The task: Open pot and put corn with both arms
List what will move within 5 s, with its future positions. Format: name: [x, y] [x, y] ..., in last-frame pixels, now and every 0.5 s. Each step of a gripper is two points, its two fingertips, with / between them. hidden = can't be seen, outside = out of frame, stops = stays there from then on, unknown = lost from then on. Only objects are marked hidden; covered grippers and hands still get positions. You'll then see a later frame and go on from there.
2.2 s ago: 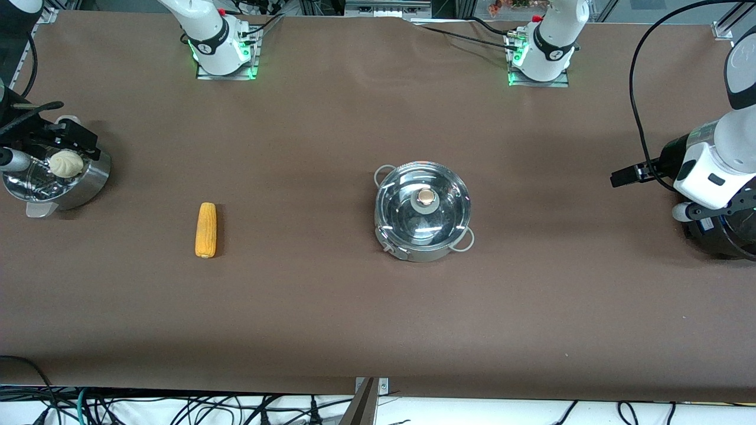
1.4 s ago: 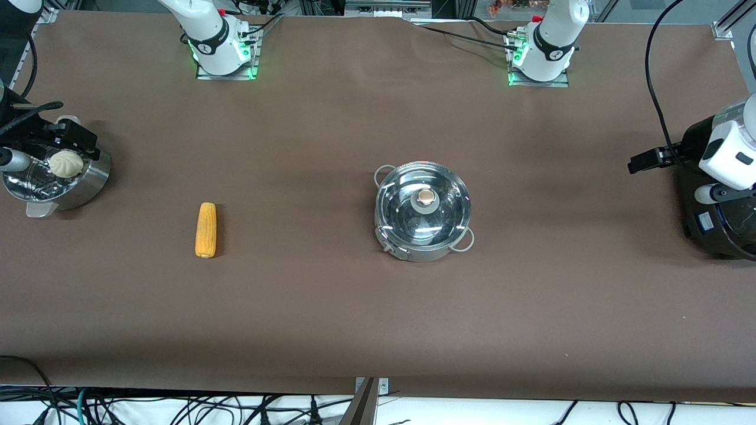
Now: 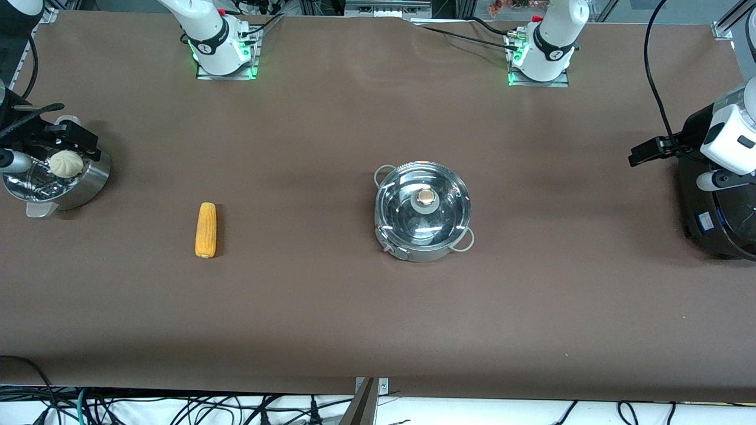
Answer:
robot's left gripper: [632, 161]/[675, 153] [630, 161]/[673, 153] [630, 160]/[672, 152] [627, 157]/[670, 150] [572, 161]/[612, 153] [553, 157]/[593, 151] [552, 158]/[592, 151] [512, 156]/[553, 154] [447, 170]/[486, 164] [415, 188]/[450, 182] [409, 196]/[443, 189]
robot's right gripper: [47, 156]/[96, 157] [47, 156]/[96, 157] [47, 156]/[96, 157] [42, 155]/[91, 157] [40, 156]/[89, 158] [48, 162]/[96, 164] [60, 170]/[106, 172] [66, 175]/[110, 176] [73, 184]/[117, 185] [87, 199]/[128, 200] [110, 220]/[148, 222]

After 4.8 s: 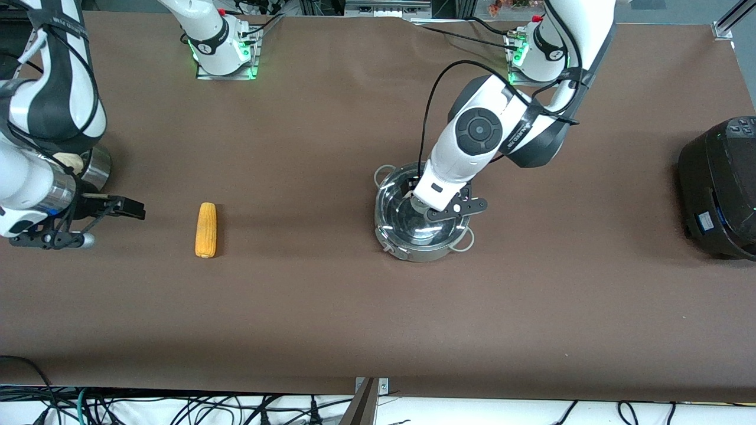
yellow corn cob: [206, 230] [206, 230] [206, 230] [206, 230] [206, 230] [206, 230] [205, 230] [192, 220] [179, 211] [163, 201] [211, 188]
glass pot lid with knob: [423, 204] [423, 204] [423, 204] [423, 204] [430, 205] [475, 208] [518, 212] [537, 215] [557, 219] [572, 222] [568, 221]
robot's left gripper: [412, 194]/[446, 188] [408, 198]/[440, 192] [412, 201]/[438, 196] [415, 201]/[434, 198] [416, 201]/[434, 198] [454, 202]/[474, 198] [515, 210]/[536, 209] [556, 218]/[577, 220] [579, 220]/[597, 223] [570, 219]/[588, 221] [568, 218]/[585, 220]
robot's right gripper: [102, 214]/[141, 215] [145, 229]/[180, 233] [174, 236]/[207, 239] [184, 235]/[215, 238] [188, 233]/[219, 232] [190, 234]/[221, 231] [194, 236]/[221, 232] [201, 237]/[215, 234] [188, 225]/[200, 223] [162, 207]/[174, 205] [204, 195]/[217, 194]

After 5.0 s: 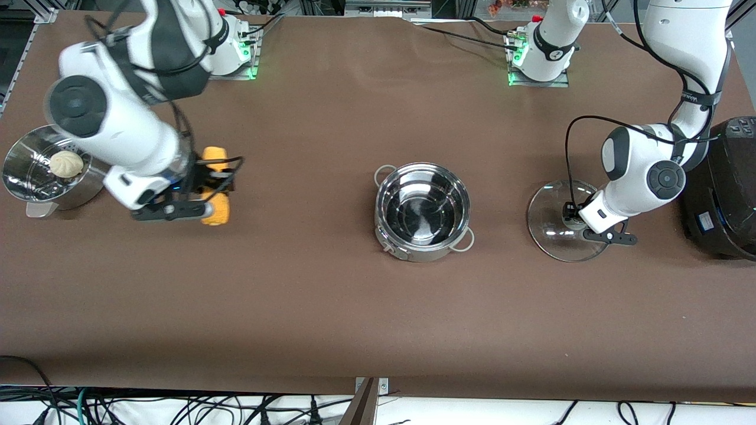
yellow corn cob: [215, 187] [319, 174] [388, 178] [418, 180] [422, 197] [423, 200] [421, 205] [420, 207] [415, 209] stops
robot's left gripper: [568, 218]/[585, 220] [566, 218]/[592, 221] [571, 209]/[605, 213] [614, 180]/[655, 185] [655, 136]/[704, 140] [654, 135]/[704, 130] stops
robot's right gripper: [211, 194]/[225, 193] [312, 181]/[326, 182] [384, 184]/[397, 185] [412, 186]/[424, 186] [416, 202]/[428, 201] [417, 205]/[429, 204] [416, 208]/[427, 208] [407, 209]/[434, 207] [401, 206]/[435, 203] [383, 199]/[419, 195] [316, 209]/[358, 204]

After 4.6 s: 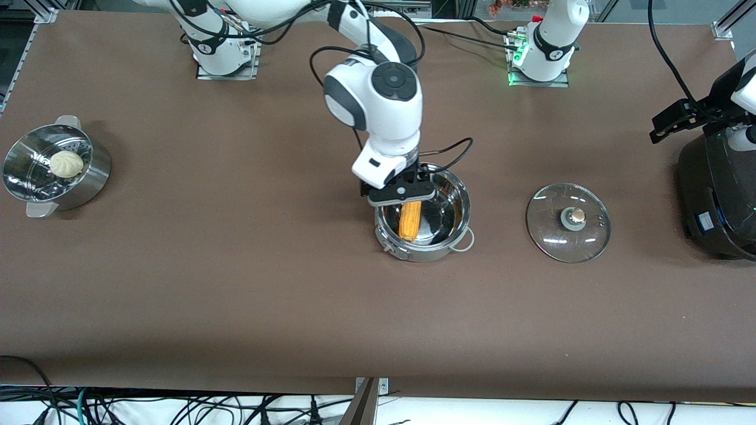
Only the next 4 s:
robot's right gripper: [375, 201]/[412, 196] [299, 210]/[342, 206] [206, 207]/[253, 211] [103, 204]/[151, 213] [40, 186]/[84, 199] [56, 146]/[98, 153] [69, 147]/[114, 151] [71, 158]/[117, 158] [71, 160]/[118, 159]

